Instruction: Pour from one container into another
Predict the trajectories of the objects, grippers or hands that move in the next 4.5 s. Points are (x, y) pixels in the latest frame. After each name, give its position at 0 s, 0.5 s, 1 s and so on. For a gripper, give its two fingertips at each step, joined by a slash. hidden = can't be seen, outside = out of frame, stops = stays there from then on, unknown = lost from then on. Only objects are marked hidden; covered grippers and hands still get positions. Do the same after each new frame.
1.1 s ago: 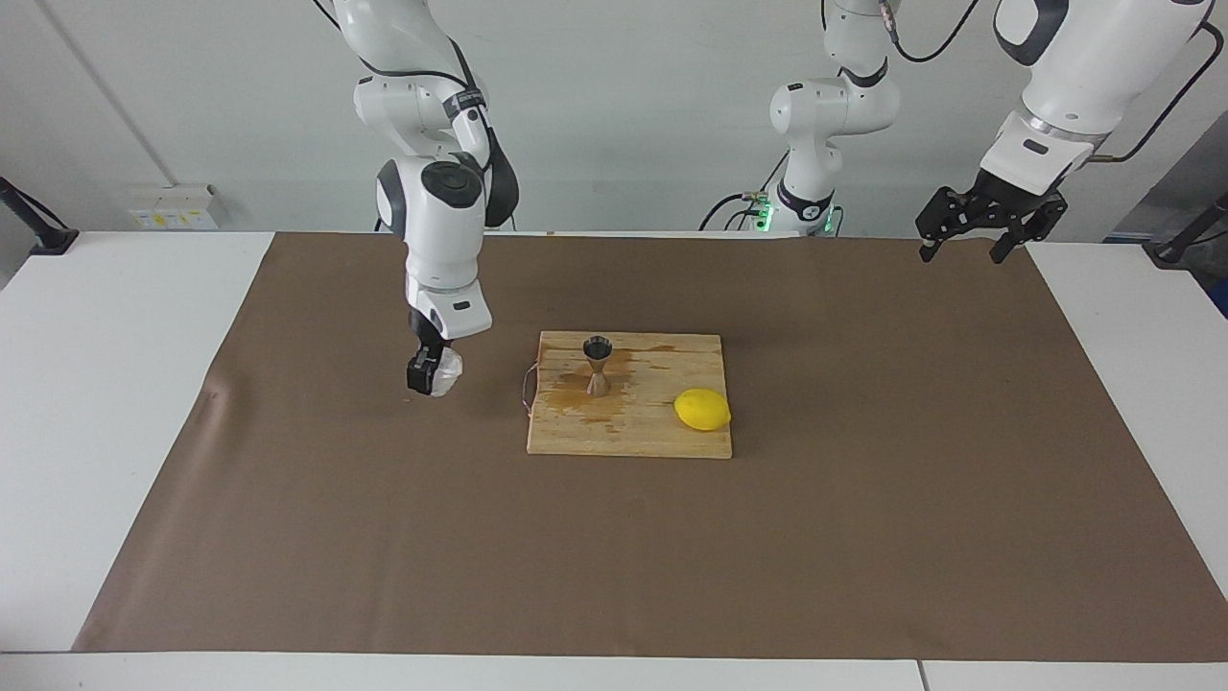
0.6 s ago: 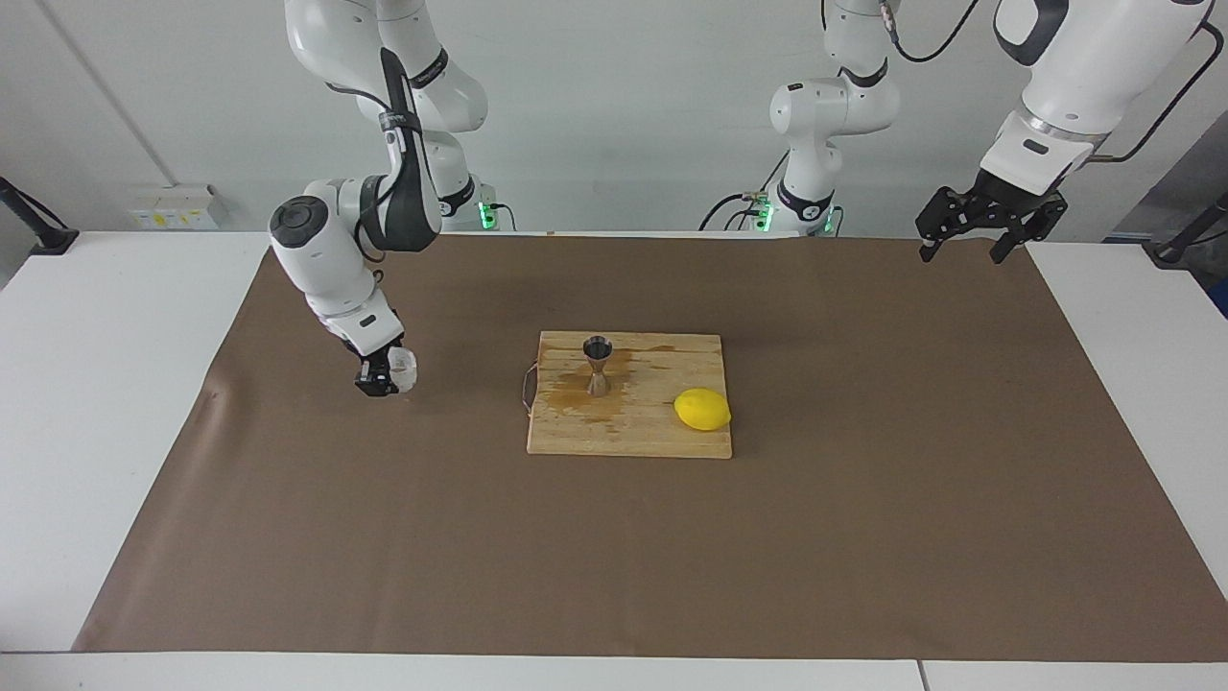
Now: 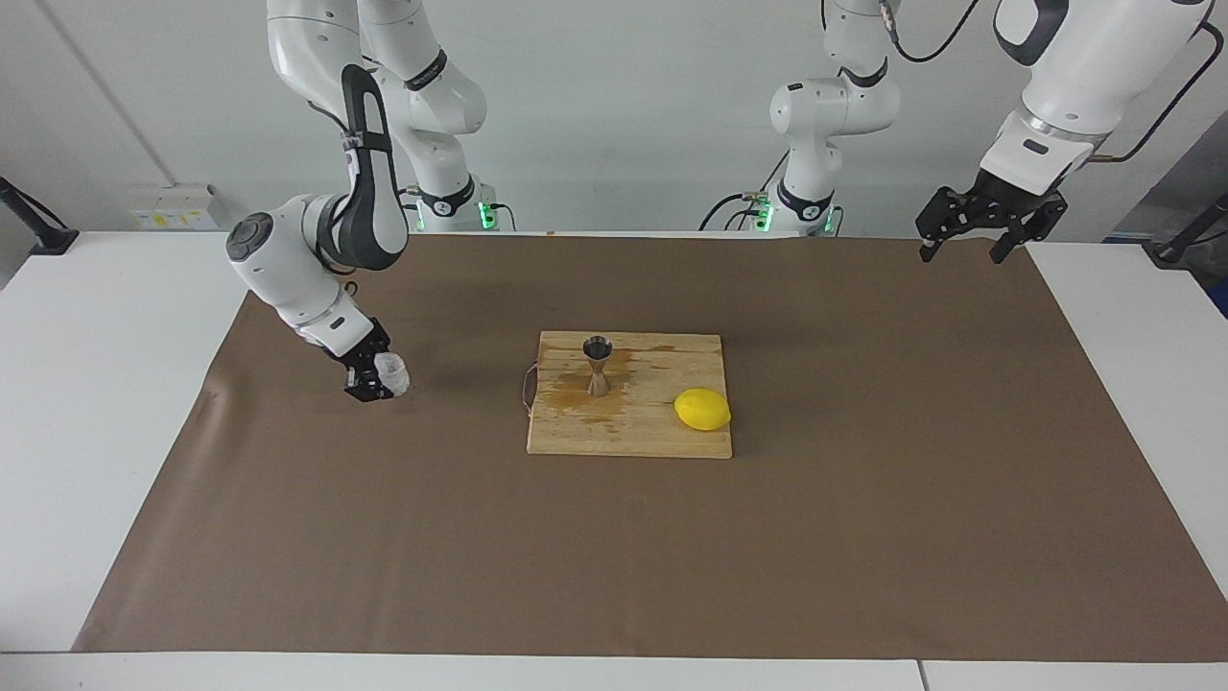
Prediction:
robot's right gripper: (389, 396)/(394, 373) (395, 409)/(399, 385) (390, 410)/(398, 369) (347, 380)/(369, 335) (334, 361)/(387, 325) (334, 325)/(403, 315) (327, 272)/(393, 279) (328, 273)/(394, 281) (324, 271)/(390, 279) (307, 268)/(371, 278)

